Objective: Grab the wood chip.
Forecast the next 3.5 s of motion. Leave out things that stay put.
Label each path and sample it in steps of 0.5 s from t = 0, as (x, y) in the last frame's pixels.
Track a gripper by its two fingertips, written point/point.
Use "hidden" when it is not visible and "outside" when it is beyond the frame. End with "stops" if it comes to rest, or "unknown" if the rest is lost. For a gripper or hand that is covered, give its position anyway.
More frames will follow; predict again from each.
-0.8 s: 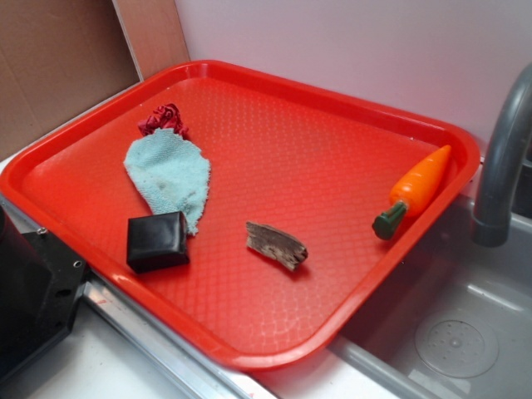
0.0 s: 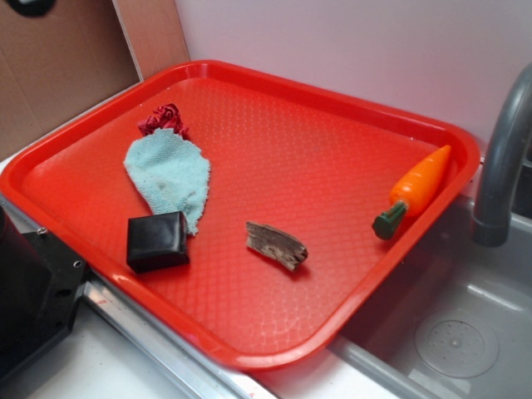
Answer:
brown wood chip: (277, 245) (277, 245) (277, 245) (277, 245) (282, 242) (296, 233) (274, 186) (219, 108)
black robot gripper: (32, 15)/(43, 3) (99, 87)/(120, 58) (179, 175)/(229, 122) (226, 244)/(292, 188) (251, 273)/(316, 227) (272, 261)/(318, 226) (254, 216)/(287, 186) (210, 144)/(224, 119)

